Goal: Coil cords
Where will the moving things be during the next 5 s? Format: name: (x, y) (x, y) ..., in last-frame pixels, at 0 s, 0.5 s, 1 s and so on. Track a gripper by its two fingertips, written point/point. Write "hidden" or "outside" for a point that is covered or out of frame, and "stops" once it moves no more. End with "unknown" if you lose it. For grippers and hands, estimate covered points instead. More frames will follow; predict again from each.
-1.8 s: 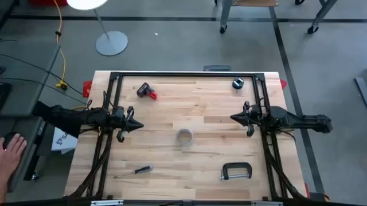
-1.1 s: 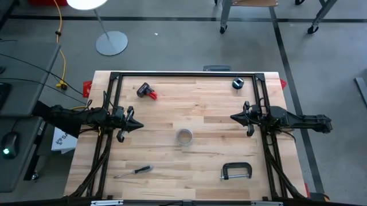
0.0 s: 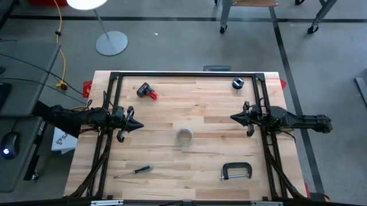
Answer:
robot's left gripper: (143, 127)/(143, 127) (143, 127)/(143, 127) (143, 127)/(143, 127) (137, 97)/(137, 97) (164, 95)/(164, 95) (161, 70)/(161, 70) (170, 60)/(170, 60) (166, 61)/(166, 61) stops
robot's right gripper: (229, 117)/(229, 117) (229, 117)/(229, 117) (229, 117)/(229, 117) (229, 117)/(229, 117) (229, 117)/(229, 117) (235, 105)/(235, 105) (238, 73)/(238, 73) (225, 73)/(229, 72) (232, 83)/(240, 81) (232, 85)/(240, 83) (232, 87)/(240, 85)

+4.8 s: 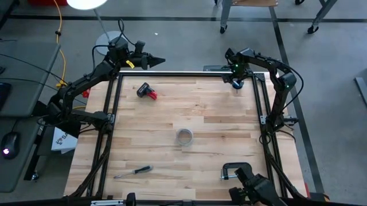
spool of blue wire: (238, 84) (235, 81) (231, 79) (211, 71) (196, 78) (190, 85) (190, 87) (190, 88) (190, 88) (190, 88) (185, 90)
robot's left gripper: (165, 61)/(165, 61) (165, 60)/(165, 60) (150, 40)/(150, 40) (141, 51)/(141, 51) (161, 67)/(160, 68) (171, 75)/(170, 80) (178, 78)/(175, 84) (178, 80)/(176, 84) (178, 81)/(177, 83) (179, 81)/(178, 81) (178, 80)/(178, 80)
robot's right gripper: (231, 84)/(239, 82) (234, 89)/(241, 87) (236, 83)/(236, 83) (215, 68)/(215, 68) (196, 81)/(196, 81) (195, 83)/(195, 83) stops

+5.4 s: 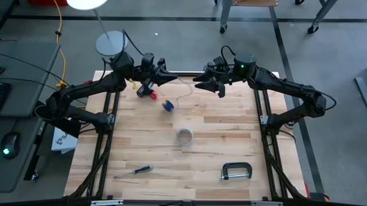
spool of blue wire: (168, 106) (164, 101) (165, 97) (164, 95) stops
robot's left gripper: (176, 77)/(176, 77) (167, 66)/(167, 66) (126, 44)/(126, 44) (138, 44)/(138, 44) (155, 48)/(155, 48) (139, 33)/(139, 33) (138, 29)/(138, 29) (146, 27)/(146, 27) (146, 27)/(146, 27) (147, 26)/(147, 26) (147, 22)/(147, 22)
robot's right gripper: (194, 85)/(193, 80) (198, 88)/(198, 83) (191, 88)/(194, 84) (179, 92)/(181, 88) (174, 100)/(175, 96) (173, 106)/(173, 99) (168, 104)/(169, 97) (167, 108)/(167, 101) (166, 108)/(167, 101) (166, 107)/(166, 103) (165, 104)/(165, 104)

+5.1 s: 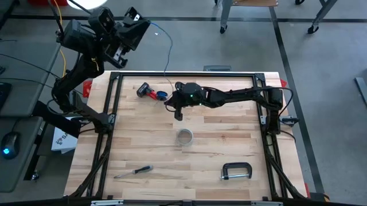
spool of blue wire: (162, 96) (163, 101) (178, 114) (203, 113) (215, 112) (215, 112) (214, 111) (206, 106) stops
robot's left gripper: (150, 21)/(149, 22) (154, 26)/(155, 33) (165, 68)/(168, 74) (173, 105)/(174, 110) (175, 107)/(176, 111) (191, 121)/(191, 125) (201, 118)/(203, 123) (199, 111)/(202, 116) (201, 114)/(203, 120) (207, 107)/(209, 115) (204, 108)/(207, 114)
robot's right gripper: (164, 103)/(164, 103) (174, 104)/(174, 104) (191, 103)/(191, 103) (191, 89)/(191, 89) (197, 76)/(197, 76) (197, 73)/(197, 73) (197, 67)/(197, 67) stops

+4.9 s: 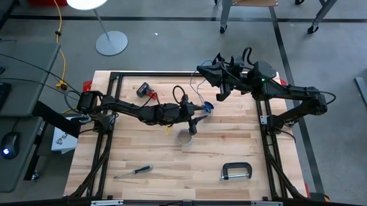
spool of blue wire: (208, 108) (208, 108) (207, 107) (204, 115) (200, 148) (199, 139) (198, 133) (197, 132) stops
robot's left gripper: (205, 108)/(207, 115) (205, 108)/(207, 113) (206, 112)/(207, 112) (202, 110)/(202, 110) (180, 87)/(180, 87) (166, 61)/(166, 61) (150, 35)/(150, 35) (159, 33)/(159, 33) (157, 32)/(157, 32) (137, 21)/(137, 21) (149, 66)/(149, 68)
robot's right gripper: (197, 67)/(197, 67) (197, 67)/(197, 67) (197, 67)/(197, 67) (198, 66)/(198, 63) (210, 61)/(214, 54) (209, 90)/(212, 83) (206, 111)/(208, 104) (188, 126)/(188, 118) (187, 127)/(187, 124) (189, 125)/(189, 125) (191, 106)/(191, 106)

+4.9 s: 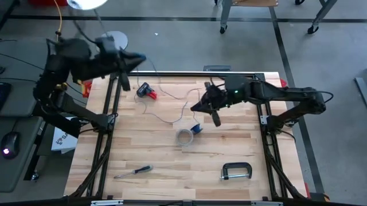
spool of blue wire: (197, 129) (200, 131) (214, 121) (209, 115) (208, 116) (207, 116) (204, 117) (200, 118) (199, 122) (198, 126) (198, 129)
robot's left gripper: (145, 58)/(146, 59) (175, 101)/(176, 102) (177, 125)/(177, 125) (187, 98)/(187, 102) (205, 91)/(206, 101) (209, 84)/(211, 94) (196, 80)/(200, 92) (196, 70)/(202, 80) (197, 79)/(200, 84) (195, 78)/(196, 78) (175, 54)/(175, 54)
robot's right gripper: (191, 110)/(191, 110) (200, 86)/(200, 86) (218, 65)/(218, 65) (230, 50)/(230, 50) (218, 46)/(218, 46) (204, 49)/(204, 49) (202, 47)/(202, 47) (201, 49)/(201, 49) (200, 49)/(200, 49) (203, 45)/(203, 43) (221, 32)/(227, 22)

